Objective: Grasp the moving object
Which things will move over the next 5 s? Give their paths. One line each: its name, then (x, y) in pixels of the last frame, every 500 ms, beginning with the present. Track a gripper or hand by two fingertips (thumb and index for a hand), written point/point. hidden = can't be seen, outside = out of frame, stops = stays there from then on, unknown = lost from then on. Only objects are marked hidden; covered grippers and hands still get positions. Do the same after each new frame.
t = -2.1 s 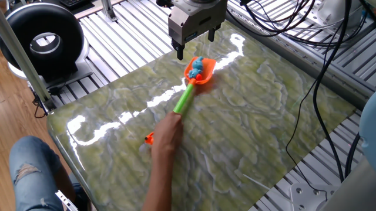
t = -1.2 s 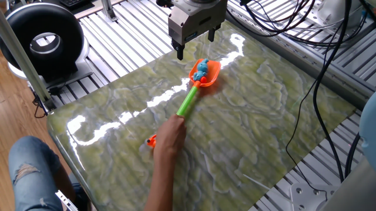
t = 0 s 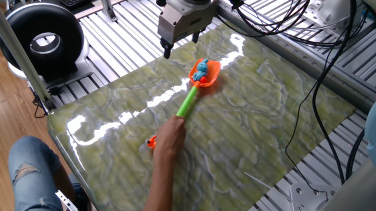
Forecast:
blue toy bunny with red ball: (201, 71) (202, 74) (205, 75) stops
robot gripper: (166, 58)/(194, 42) (170, 57)/(193, 42) (177, 57)/(194, 44) (183, 55)/(194, 47) (189, 53)/(193, 50) (189, 56)/(193, 53) (190, 58)/(194, 55) (192, 60)/(195, 57) (192, 64)/(196, 61) (195, 69)/(199, 66) (200, 65)/(202, 62)

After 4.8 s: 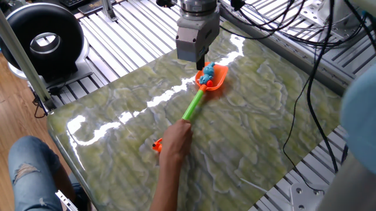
robot gripper: (199, 70)/(202, 66) (202, 58)/(203, 55) (208, 56)/(207, 52) (209, 63)/(204, 56) (209, 65)/(204, 57) (211, 66)/(205, 57) (211, 67)/(204, 57) (211, 69)/(201, 55) (208, 71)/(196, 58) (210, 76)/(197, 64) (211, 76)/(198, 64)

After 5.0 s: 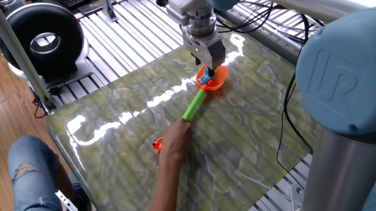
blue toy bunny with red ball: (208, 75) (211, 75) (213, 73) (208, 69) (206, 68) (209, 71) (210, 71) (208, 67) (206, 73) stops
orange toy shovel with green handle: (194, 105) (197, 104) (198, 101) (193, 97) (192, 97) (195, 99) (197, 100) (192, 98) (190, 102) (190, 101) (190, 99)
robot gripper: (211, 76)/(198, 64) (211, 73)/(199, 61) (213, 67)/(201, 55) (214, 63)/(203, 53) (213, 64)/(202, 54) (211, 72)/(198, 61) (211, 78)/(197, 67) (217, 70)/(205, 62) (215, 70)/(203, 63) (209, 70)/(201, 63) (203, 69)/(199, 63)
human hand: (180, 119)/(190, 124) (183, 118)/(193, 123) (185, 115)/(194, 120) (180, 110)/(189, 115) (180, 109)/(188, 114) (182, 112)/(191, 117) (183, 113)/(193, 118) (179, 111)/(188, 116) (177, 115)/(186, 120) (177, 114)/(186, 119) (178, 112)/(187, 117)

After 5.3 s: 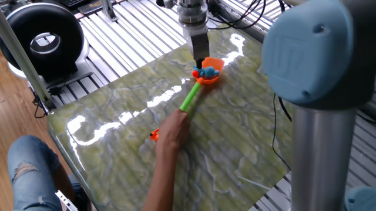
blue toy bunny with red ball: (206, 73) (204, 76) (208, 78) (209, 77) (204, 76) (197, 75) (192, 75) (192, 65) (194, 49) (195, 36) (193, 26)
orange toy shovel with green handle: (190, 97) (189, 102) (193, 104) (193, 103) (188, 102) (183, 101) (179, 103) (188, 106) (194, 104) (189, 103) (181, 104)
robot gripper: (199, 69)/(199, 63) (196, 72)/(196, 66) (198, 77)/(198, 70) (205, 79)/(204, 71) (208, 80)/(207, 72) (201, 81)/(201, 72) (194, 81)/(195, 73) (193, 71)/(196, 64) (195, 55)/(197, 48) (195, 41)/(198, 35) (193, 32)/(198, 26)
human hand: (178, 110)/(187, 115) (177, 114)/(186, 120) (180, 117)/(189, 122) (179, 116)/(189, 121) (175, 115)/(184, 119) (170, 114)/(180, 119) (168, 116)/(178, 121) (175, 120)/(185, 125) (180, 118)/(189, 123) (176, 116)/(185, 121) (168, 118)/(177, 123)

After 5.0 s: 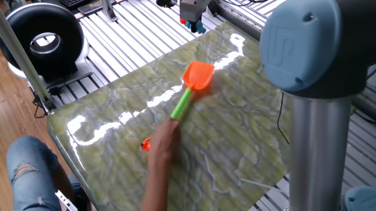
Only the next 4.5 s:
blue toy bunny with red ball: (193, 26) (187, 27) (180, 27) (191, 36) (199, 42) (199, 47) (198, 50) (200, 59) (204, 72) (206, 80)
orange toy shovel with green handle: (181, 104) (188, 114) (197, 122) (191, 108) (180, 100) (178, 101) (184, 103) (186, 104) stops
robot gripper: (193, 32)/(198, 26) (185, 33)/(192, 27) (176, 33)/(186, 26) (186, 42)/(197, 36) (194, 49)/(205, 42) (195, 54)/(204, 47) (194, 56)/(205, 47) (190, 51)/(201, 42) (184, 41)/(194, 34) (180, 36)/(190, 29)
human hand: (168, 118)/(177, 123) (174, 129)/(184, 134) (182, 138)/(192, 143) (175, 122)/(185, 127) (166, 114)/(175, 119) (164, 115)/(174, 119) (170, 116)/(179, 121) (171, 118)/(181, 123) (170, 119)/(180, 124) (170, 120)/(180, 125)

